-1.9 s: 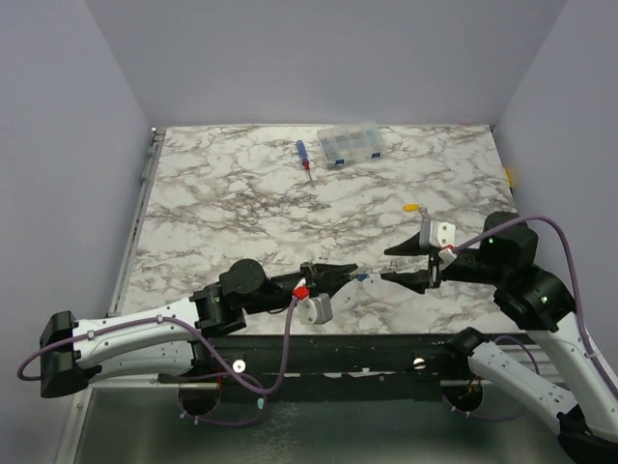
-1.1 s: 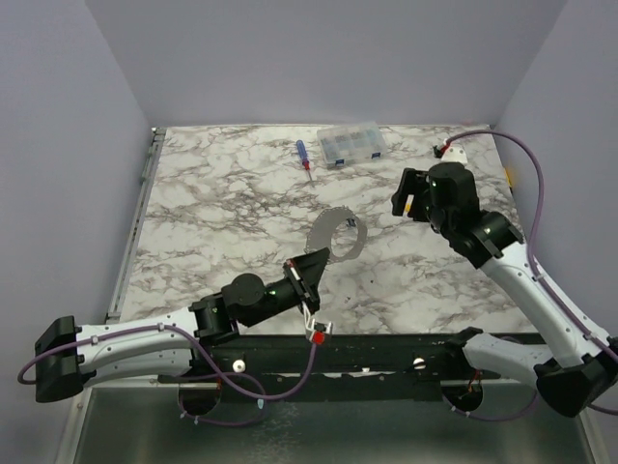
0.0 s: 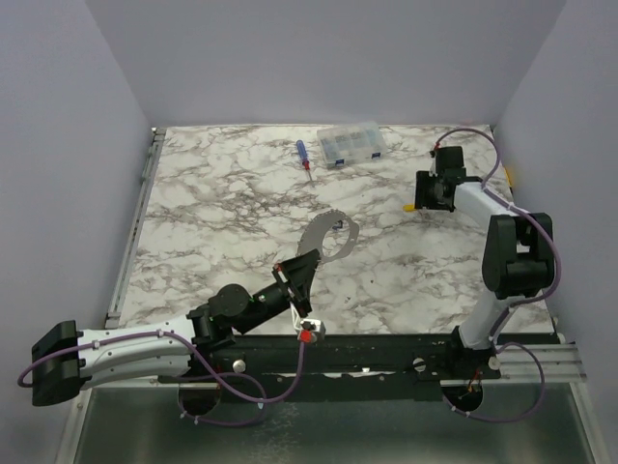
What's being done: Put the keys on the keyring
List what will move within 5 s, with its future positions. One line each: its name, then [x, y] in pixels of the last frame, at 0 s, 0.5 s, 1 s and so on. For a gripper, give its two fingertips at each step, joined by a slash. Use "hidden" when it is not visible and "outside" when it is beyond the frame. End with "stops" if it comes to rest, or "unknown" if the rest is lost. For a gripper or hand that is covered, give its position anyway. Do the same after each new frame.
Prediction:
key with yellow tag: [415, 209] [416, 210] [414, 215] [408, 233] [404, 243] [404, 241] [404, 239] hidden hidden [412, 249] [408, 249]
robot's right gripper: [418, 206]/[436, 207] [404, 198]/[424, 199] [399, 210]/[418, 212] [395, 228]/[407, 232] [399, 231]/[417, 239] [405, 241]/[418, 251] [411, 240]/[415, 243] [407, 238]/[407, 238] [394, 237]/[416, 240] [399, 242]/[415, 243] [398, 243]/[411, 244]

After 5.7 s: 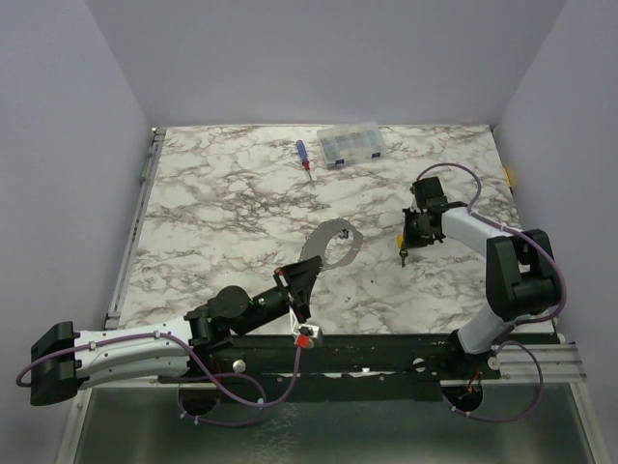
large flat metal keyring: [331, 246] [332, 247] [333, 248] [336, 244] [343, 235] [349, 226] [349, 215] [346, 208] [348, 208] [347, 208] hidden
key with yellow tag: [402, 249] [397, 241] [391, 229] [379, 221] [358, 217] [338, 213] [333, 208] stops
robot's left gripper: [322, 261]/[322, 262] [322, 261]/[323, 262] [324, 263]/[324, 263] [326, 262]/[326, 262] [338, 237]/[339, 238] [344, 227]/[345, 228] [349, 222]/[350, 222] [343, 211]/[344, 212] stops
robot's right gripper: [404, 247]/[404, 247] [401, 242]/[402, 242] [393, 222]/[393, 222] [395, 190]/[395, 190] [354, 179]/[355, 179] [332, 189]/[332, 189] [333, 192]/[333, 191] [330, 201]/[330, 200] [335, 199]/[335, 199] [339, 197]/[339, 197] [337, 202]/[337, 202]

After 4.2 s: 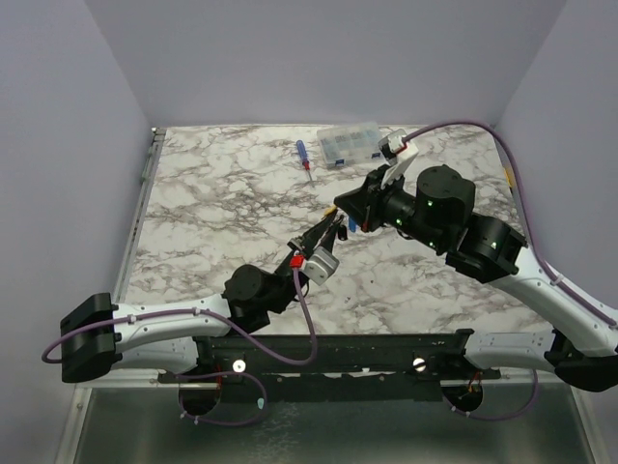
key with yellow tag: [333, 210] [334, 207] [331, 208] [328, 207] [324, 206] [319, 205] hidden [309, 214] [307, 217] [304, 225] [305, 238]
robot's left gripper: [339, 211]/[340, 211] [339, 210]/[340, 211] [339, 210]/[340, 210] [339, 209]/[339, 210] [338, 207]/[339, 207] [336, 206]/[337, 206] [335, 204]/[336, 205] [332, 204]/[333, 205] [327, 205]/[328, 206] [320, 219]/[321, 220] [321, 234]/[322, 235]
robot's right gripper: [339, 197]/[339, 197] [339, 197]/[340, 197] [336, 203]/[336, 203] [334, 206]/[334, 206] [328, 207]/[328, 207] [321, 210]/[321, 209] [312, 212]/[318, 206] [303, 205]/[313, 195] [315, 197]/[328, 179] [345, 237]/[350, 208] [335, 257]/[333, 225]

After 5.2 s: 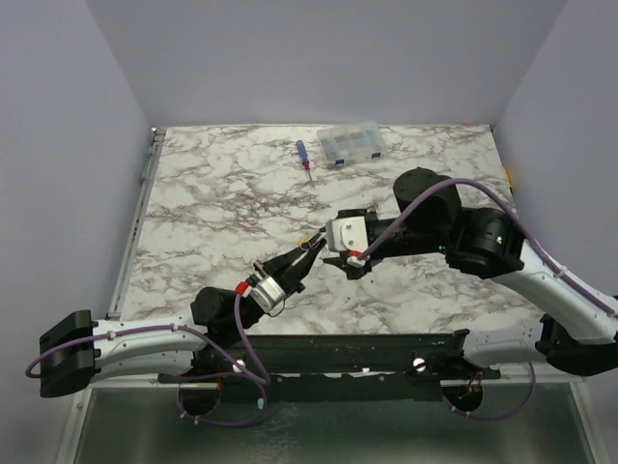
robot's left gripper: [323, 238]/[324, 239] [328, 244]/[329, 245] [335, 250]/[336, 251] [339, 253]/[339, 254] [340, 254]/[340, 255] [341, 253]/[341, 254] [342, 254]/[342, 255] [335, 251]/[339, 257] [324, 251]/[328, 257] [316, 265]/[320, 272] [339, 261]/[344, 279]
robot's right gripper: [325, 260]/[321, 231] [324, 260]/[321, 241] [326, 258]/[325, 253] [330, 258]/[328, 254] [333, 259]/[331, 253] [336, 257]/[334, 249] [336, 256]/[336, 254] [333, 254]/[333, 252] [336, 249]/[336, 248] [348, 250]/[347, 249] [352, 260]/[352, 259]

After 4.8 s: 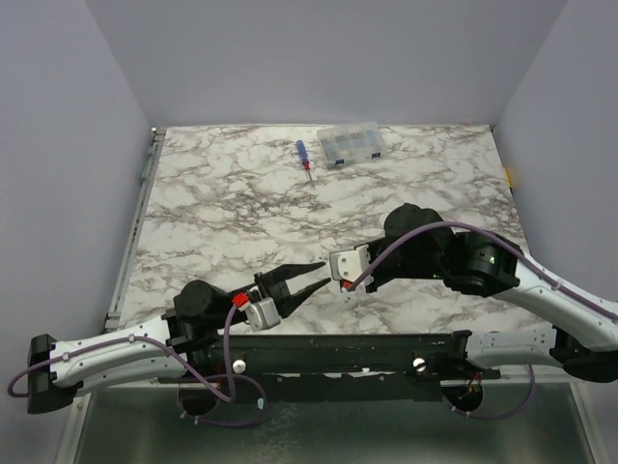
robot's left gripper: [327, 266]/[332, 279] [345, 260]/[352, 287] [346, 251]/[356, 286] [348, 246]/[356, 272] [355, 261]/[357, 268] [356, 264]/[357, 267] [352, 263]/[353, 266] [351, 263]/[352, 265] [349, 262]/[350, 265] [348, 259]/[349, 262] [346, 258]/[347, 262]
robot's right gripper: [351, 256]/[351, 255] [354, 262]/[354, 261] [354, 265]/[353, 264] [354, 268]/[354, 267] [356, 267]/[355, 267] [357, 271]/[355, 263] [356, 277]/[353, 257] [345, 274]/[342, 261] [344, 265]/[344, 264] stops

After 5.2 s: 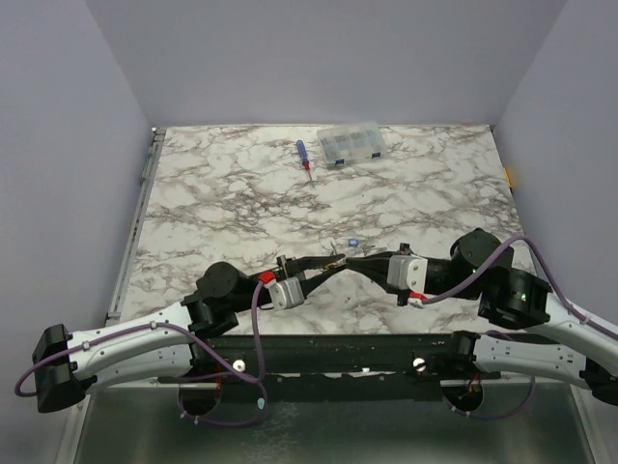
large flat metal keyring: [352, 257] [348, 275] [346, 270] [347, 275] [347, 279] [344, 278] [340, 272] stops
key with yellow tag: [331, 265] [330, 265] [331, 266] [332, 273] [334, 280] [333, 280] [332, 273] [333, 270] hidden hidden hidden
robot's left gripper: [346, 258]/[347, 263] [345, 254]/[349, 269] [347, 262]/[347, 263] [341, 252]/[350, 283] [339, 245]/[350, 293] [353, 264]/[354, 276] [353, 264]/[354, 268] stops
robot's right gripper: [345, 263]/[345, 262] [344, 262]/[344, 261] [347, 260]/[347, 260] [345, 261]/[345, 261] [344, 264]/[344, 263] [344, 269]/[344, 268] [347, 270]/[347, 268] [353, 273]/[354, 245] [353, 280]/[352, 256] [352, 268]/[352, 260] [352, 266]/[352, 261]

